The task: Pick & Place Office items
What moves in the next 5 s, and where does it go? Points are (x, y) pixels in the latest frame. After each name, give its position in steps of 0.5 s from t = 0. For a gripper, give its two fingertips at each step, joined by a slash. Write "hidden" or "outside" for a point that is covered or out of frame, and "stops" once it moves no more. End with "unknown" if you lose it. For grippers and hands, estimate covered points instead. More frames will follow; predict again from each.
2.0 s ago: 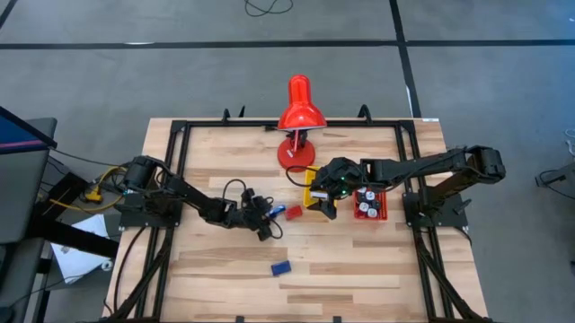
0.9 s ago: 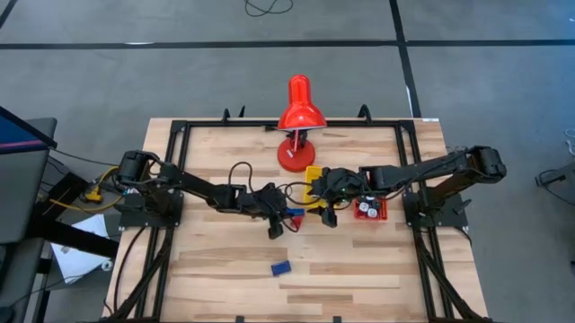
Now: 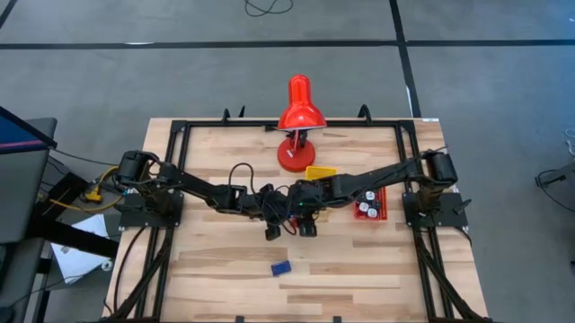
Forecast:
robot's left gripper: (288, 213)/(289, 216) (290, 212)/(290, 216) (285, 206)/(286, 215) (277, 196)/(279, 208) (276, 196)/(278, 207) (276, 196)/(278, 207) (276, 196)/(278, 207) (281, 212)/(281, 226) (277, 237)/(274, 259) (274, 248)/(275, 270) (277, 253)/(278, 275)
robot's right gripper: (293, 221)/(293, 208) (294, 215)/(294, 213) (309, 204)/(309, 201) (319, 194)/(319, 192) (317, 200)/(318, 197) (317, 203)/(318, 199) (316, 204)/(318, 194) (313, 207)/(314, 193) (312, 213)/(313, 199) stops

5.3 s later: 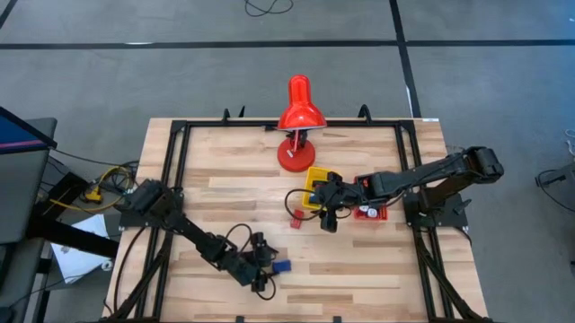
dark blue box: (281, 266) (286, 261) (287, 261) (287, 262) (288, 262) (288, 262) (293, 245) (298, 228) (302, 215) stops
robot's left gripper: (277, 251)/(278, 271) (278, 254)/(279, 263) (280, 253)/(280, 266) (281, 255)/(280, 267) (283, 253)/(281, 268) (286, 254)/(282, 269) (287, 258)/(284, 267) (295, 230)/(297, 237) (292, 216)/(295, 222) stops
robot's right gripper: (311, 212)/(314, 199) (311, 223)/(311, 209) (311, 231)/(310, 216) (311, 231)/(311, 216) (311, 231)/(311, 216) (311, 231)/(311, 216) (310, 234)/(310, 219) (307, 238)/(306, 222) (298, 226)/(297, 217) stops

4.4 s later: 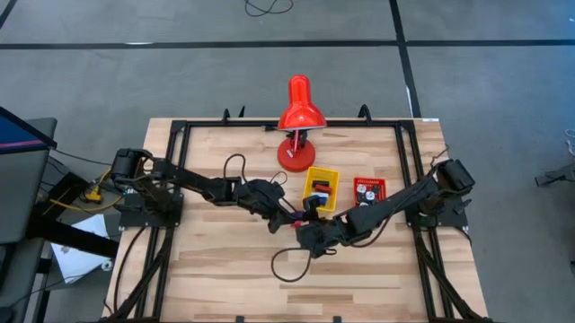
dark blue box: (302, 215) (303, 217) hidden hidden hidden hidden hidden hidden hidden (317, 202) (317, 202)
robot's left gripper: (291, 217)/(294, 223) (292, 217)/(294, 223) (293, 218)/(295, 224) (293, 214)/(294, 227) (301, 209)/(297, 229) (292, 207)/(288, 226) (291, 207)/(287, 226) (291, 207)/(287, 226) (291, 207)/(287, 227) (289, 207)/(287, 226) (293, 212)/(296, 232)
robot's right gripper: (296, 224)/(296, 217) (297, 223)/(297, 216) (299, 220)/(299, 213) (304, 216)/(304, 213) (319, 202)/(319, 200) (318, 201)/(319, 198) (319, 204)/(319, 201) (319, 206)/(319, 203) (318, 207)/(319, 201) (316, 200)/(317, 193) (317, 200)/(318, 194)

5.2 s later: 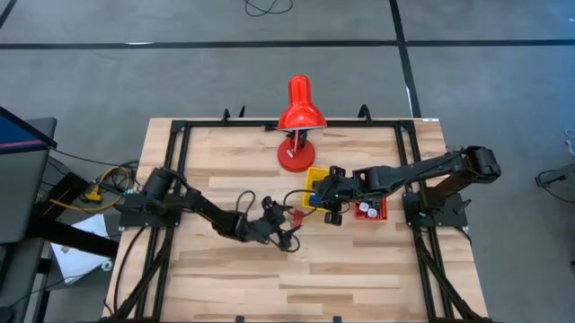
robot's left gripper: (293, 209)/(301, 226) (293, 211)/(304, 227) (292, 212)/(300, 223) (293, 212)/(298, 220) (294, 217)/(298, 226) (293, 214)/(297, 222) (295, 215)/(299, 223) (294, 212)/(299, 220) (293, 209)/(298, 223) (282, 194)/(289, 210) (272, 179)/(278, 194)
robot's right gripper: (319, 202)/(319, 195) (320, 204)/(321, 198) (320, 204)/(321, 198) (320, 205)/(321, 198) (310, 219)/(308, 207) (307, 228)/(305, 211) (299, 218)/(299, 205) (299, 215)/(299, 212) (306, 210)/(306, 208) (318, 196)/(318, 193) (321, 174)/(321, 171)

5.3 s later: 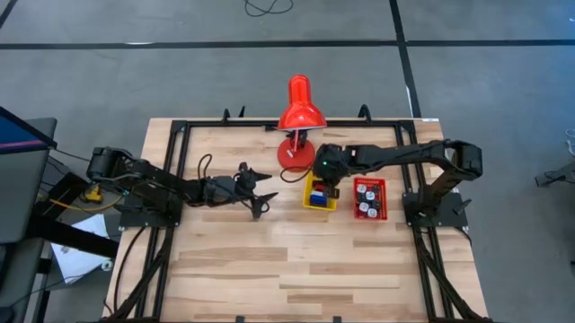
robot's left gripper: (272, 177)/(278, 193) (272, 177)/(277, 194) (271, 175)/(277, 191) (254, 161)/(260, 176) (234, 154)/(239, 168) (231, 156)/(237, 169) (223, 155)/(230, 168) (220, 158)/(226, 172) (223, 160)/(228, 173) (225, 162)/(231, 175) (220, 157)/(225, 171)
robot's right gripper: (320, 176)/(320, 174) (321, 181)/(321, 178) (321, 182)/(322, 177) (331, 176)/(332, 170) (347, 168)/(348, 163) (350, 170)/(351, 165) (357, 171)/(358, 166) stops

